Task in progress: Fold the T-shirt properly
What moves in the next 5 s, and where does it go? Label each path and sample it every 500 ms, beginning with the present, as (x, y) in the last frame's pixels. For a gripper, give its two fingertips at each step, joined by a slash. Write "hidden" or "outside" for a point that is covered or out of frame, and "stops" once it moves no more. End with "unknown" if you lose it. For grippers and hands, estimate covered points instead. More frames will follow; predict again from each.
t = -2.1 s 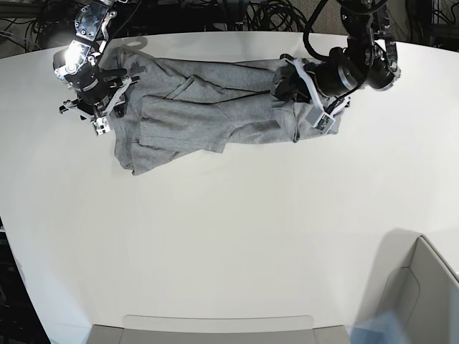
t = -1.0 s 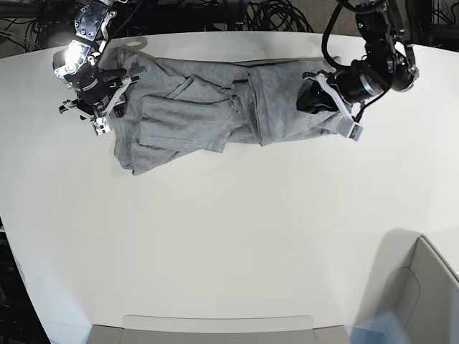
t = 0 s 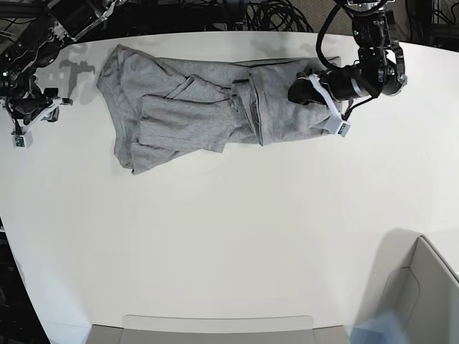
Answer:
grey T-shirt with black lettering: (211, 106) (211, 106) (212, 106) (216, 106) (227, 105) (215, 108) (184, 115) (195, 120) (224, 117) (231, 120) (234, 118)
robot's left gripper: (290, 95)/(287, 93) (290, 95)/(287, 94) (285, 93)/(282, 91) (285, 93)/(282, 91) (286, 93)/(282, 91) (281, 101)/(278, 99) (285, 106)/(282, 104) (344, 81)/(341, 80) stops
robot's right gripper: (55, 116)/(44, 114) (78, 119)/(67, 119) (110, 126)/(101, 126) (150, 121)/(142, 121) (188, 115)/(183, 116) (147, 128)/(145, 128) (97, 132)/(94, 132) (161, 154)/(158, 155) (242, 140)/(238, 140) (284, 116)/(263, 124) (276, 134)/(254, 144)

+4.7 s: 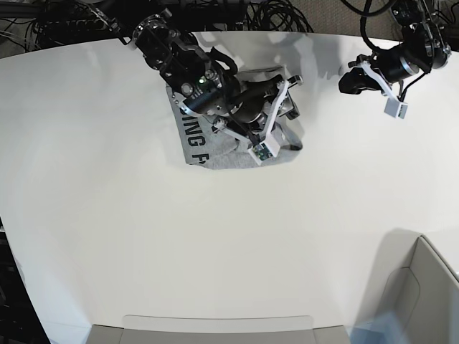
grey T-shirt with black lettering: (233, 119) (234, 117) (237, 111) (237, 111) (237, 111) (241, 123) (240, 132) (236, 139) (243, 148) (291, 164) (339, 181)
robot's left gripper: (343, 83)/(340, 81) (343, 83)/(339, 82) (342, 83)/(339, 82) (337, 92)/(335, 91) (243, 82)/(243, 82) (264, 80)/(264, 80) (262, 151)/(261, 151) (243, 176)/(242, 176) (210, 125)/(210, 125) (250, 121)/(249, 120) (331, 143)/(330, 143)
robot's right gripper: (288, 116)/(267, 125) (224, 154)/(201, 158) (279, 65)/(266, 74) (247, 132)/(235, 138) (164, 158)/(163, 158) (180, 117)/(179, 118) (233, 81)/(233, 82) (136, 143)/(135, 143) (117, 119)/(116, 119) (118, 114)/(117, 115) (118, 113)/(118, 113)

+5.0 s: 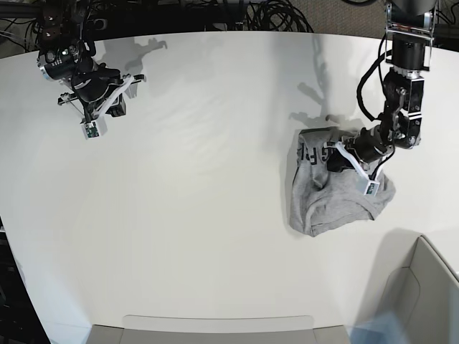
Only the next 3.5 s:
grey T-shirt with black lettering: (339, 181) (342, 176) (346, 172) stops
robot's left gripper: (331, 143)/(330, 143) (374, 178)/(373, 178) (392, 106)/(392, 106) (372, 32)/(371, 32) outside outside (292, 5)/(292, 5) unknown
robot's right gripper: (118, 113)/(118, 113) (133, 130)/(132, 130) (139, 89)/(139, 89) (146, 18)/(146, 18) outside outside (126, 9)/(126, 9) unknown

